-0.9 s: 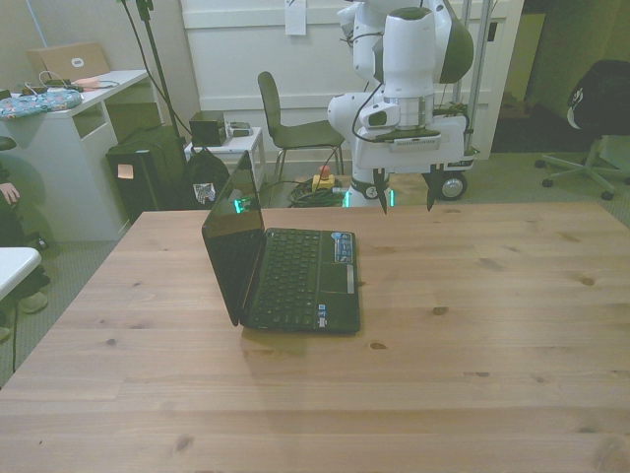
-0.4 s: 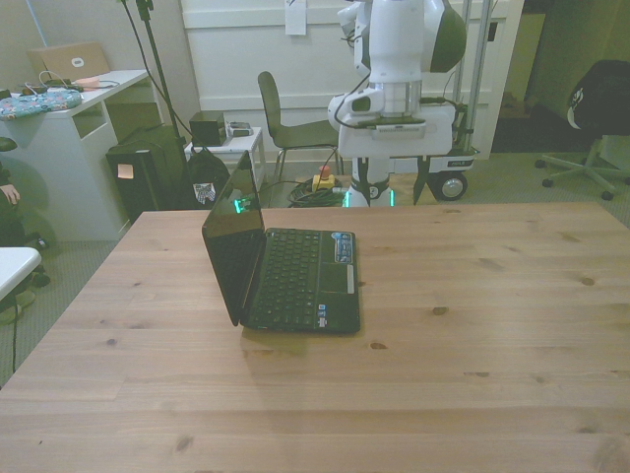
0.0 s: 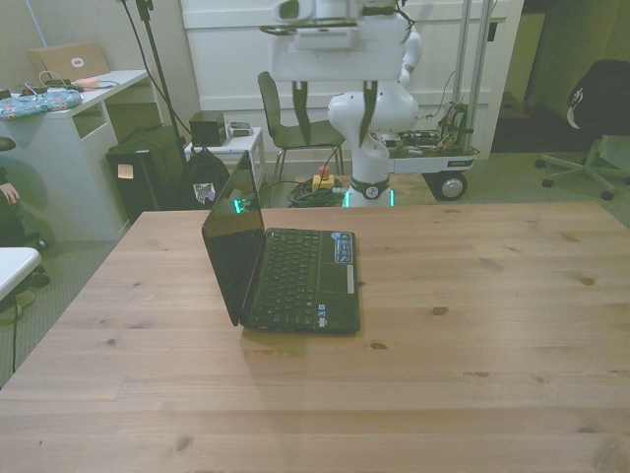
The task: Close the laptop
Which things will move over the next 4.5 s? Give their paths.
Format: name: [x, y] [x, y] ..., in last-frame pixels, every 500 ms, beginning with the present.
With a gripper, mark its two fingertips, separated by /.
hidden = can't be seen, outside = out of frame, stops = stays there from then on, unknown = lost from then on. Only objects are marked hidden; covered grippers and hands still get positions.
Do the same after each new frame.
black laptop: [282, 258] [282, 258] [282, 258] [282, 258] [282, 258] [282, 258] [283, 258] [284, 259] [293, 268] [301, 276]
robot gripper: [308, 145]/[360, 146] [223, 140]/[263, 139] [154, 156]/[186, 154] [157, 204]/[188, 204] [165, 211]/[196, 212] [182, 212]/[205, 214] [201, 214]/[215, 215] [224, 218]/[228, 218] [274, 240]/[278, 240] [320, 259]/[323, 259]

